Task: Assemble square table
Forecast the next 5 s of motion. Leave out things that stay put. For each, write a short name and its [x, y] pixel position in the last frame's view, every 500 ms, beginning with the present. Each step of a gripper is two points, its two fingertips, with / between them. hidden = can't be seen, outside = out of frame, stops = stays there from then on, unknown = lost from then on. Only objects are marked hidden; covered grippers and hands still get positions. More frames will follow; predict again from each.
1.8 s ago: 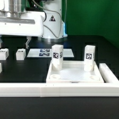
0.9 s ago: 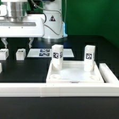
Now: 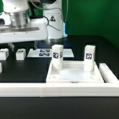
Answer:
white table leg: [21, 54] [21, 54] [21, 54] [21, 54] [21, 54] [21, 54] [21, 54] [22, 54] [23, 54] [27, 48] [28, 43]
gripper: [16, 51]/[32, 50] [14, 49]/[31, 47] [15, 49]/[32, 47] [13, 49]/[29, 48] [11, 49]/[27, 48] [12, 51]/[28, 50] [14, 54]/[29, 52] [17, 55]/[27, 54] [19, 54]/[25, 54] [23, 47]/[31, 46] [24, 43]/[31, 41]

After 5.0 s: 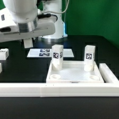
white table leg: [28, 43] [29, 42] [30, 41] [23, 42] [39, 41] [30, 42] [46, 44] [61, 47] [75, 50] [86, 53] [90, 55]
gripper: [24, 43]/[31, 41] [25, 43]/[32, 42] [25, 42]/[34, 41] [19, 43]/[28, 43] [35, 42]/[45, 41] [26, 42]/[35, 42] [51, 44]/[61, 43] [62, 48]/[72, 47] [76, 51]/[86, 50] [79, 53]/[89, 53] [85, 55]/[95, 55]

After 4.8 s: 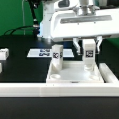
white table leg: [89, 54] [91, 57] [92, 59] [93, 60] [94, 62] [94, 64] [95, 65] stops
white table leg: [89, 57] [89, 57] [89, 57] [89, 57] [89, 57] [88, 56] [87, 56] stops
gripper: [83, 54]/[93, 53] [86, 56]/[96, 55] [86, 59]/[96, 58] [86, 61]/[96, 61] [88, 63]/[98, 62] [88, 65]/[98, 64] [89, 66]/[99, 66] [84, 66]/[104, 65] [83, 61]/[106, 60] [85, 56]/[108, 54] [85, 61]/[107, 57]

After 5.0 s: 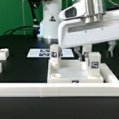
white table leg: [95, 65] [95, 65] [95, 65] [94, 65] [93, 65] [95, 65] [98, 65] [100, 65] [101, 65] stops
white square tabletop: [74, 72] [74, 72] [74, 72] [74, 72] [74, 72] [75, 72] [78, 72] [80, 72] stops
white table leg: [55, 55] [55, 55] [55, 55] [55, 55] [55, 55] [55, 56] [58, 56] [61, 55] stops
white table leg: [87, 56] [87, 56] [87, 56] [87, 56] [87, 56] [86, 56] [89, 55] [92, 55] stops
gripper: [85, 61]/[107, 57] [84, 61]/[106, 57] [85, 59]/[107, 58] [84, 60]/[103, 58] [88, 59]/[98, 59] [90, 59]/[100, 59] [95, 58]/[103, 59] [97, 58]/[102, 60] [94, 58]/[110, 61] [92, 61]/[114, 62] [96, 61]/[118, 61]

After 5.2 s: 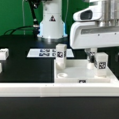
gripper: [93, 62]/[115, 61] [90, 63]/[110, 61] [95, 63]/[105, 61] [95, 62]/[105, 62] [97, 61]/[106, 62] [97, 61]/[105, 63] [93, 61]/[113, 63] [91, 62]/[113, 62] [93, 62]/[114, 60] [91, 63]/[109, 59] [96, 62]/[104, 60]

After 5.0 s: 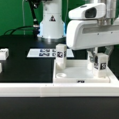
gripper: [96, 62]/[104, 60] [96, 61]/[105, 60] [96, 61]/[106, 61] [97, 59]/[106, 61] [97, 59]/[106, 62] [92, 59]/[114, 61] [92, 60]/[114, 60] [91, 61]/[111, 59] [93, 62]/[108, 59] [96, 61]/[105, 60] [96, 60]/[106, 60]

